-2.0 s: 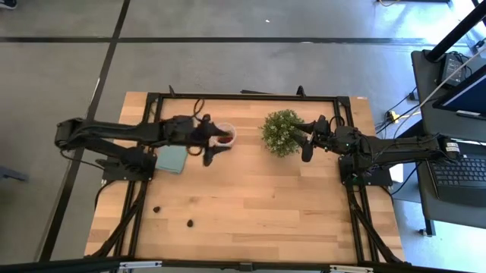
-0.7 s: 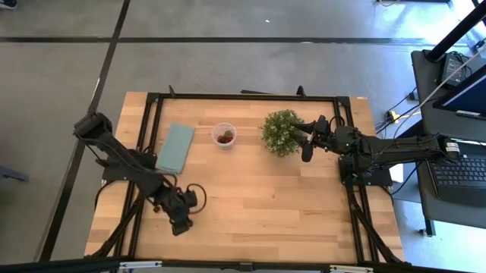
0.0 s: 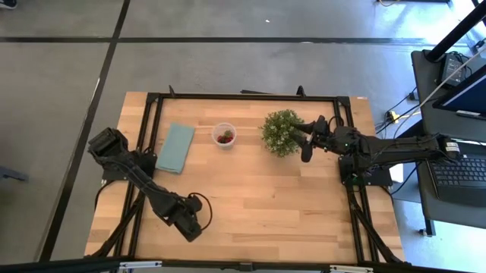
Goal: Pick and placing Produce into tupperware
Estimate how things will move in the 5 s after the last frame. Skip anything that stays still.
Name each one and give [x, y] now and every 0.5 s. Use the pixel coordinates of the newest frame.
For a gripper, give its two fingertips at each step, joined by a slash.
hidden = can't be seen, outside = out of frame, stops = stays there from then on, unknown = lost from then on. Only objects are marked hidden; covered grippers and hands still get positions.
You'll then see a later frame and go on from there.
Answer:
robot's left gripper: [186, 217]/[192, 227] [186, 217]/[195, 225] [186, 220]/[195, 228] [187, 220]/[194, 226] [188, 219]/[192, 222] [195, 210]/[198, 214] [218, 159]/[221, 162] [223, 130]/[226, 133] [224, 133]/[228, 137] [224, 131]/[226, 135] [184, 153]/[187, 155]

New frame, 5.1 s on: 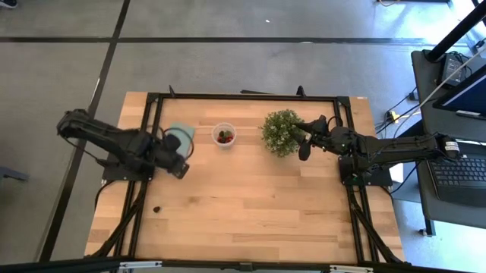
robot's left gripper: [176, 159]/[179, 161] [162, 183]/[164, 184] [153, 191]/[164, 196] [154, 201]/[165, 208] [155, 205]/[165, 213] [155, 208]/[164, 216] [156, 208]/[164, 214] [159, 208]/[164, 212] [162, 208]/[166, 210] [201, 182]/[204, 185] [223, 129]/[226, 132]

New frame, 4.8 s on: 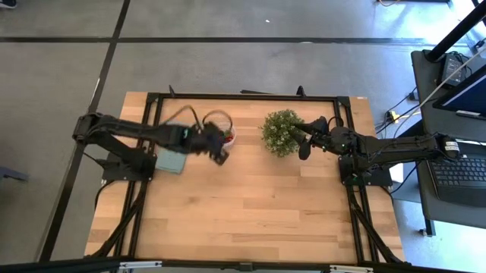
robot's left gripper: [219, 143]/[222, 146] [224, 127]/[227, 130] [226, 132]/[229, 136] [226, 120]/[231, 126] [200, 90]/[205, 98] [176, 97]/[181, 104] [167, 104]/[172, 110] [176, 113]/[181, 118] [181, 117]/[185, 122] [182, 118]/[186, 123] [185, 121]/[190, 126]
robot's right gripper: [289, 132]/[294, 125] [289, 132]/[294, 125] [289, 132]/[294, 125] [289, 129]/[294, 122] [311, 108]/[318, 100] [318, 107]/[326, 101] [321, 112]/[329, 107] [323, 114]/[330, 109] [318, 119]/[324, 113] [316, 122]/[322, 117] [314, 125]/[321, 120]

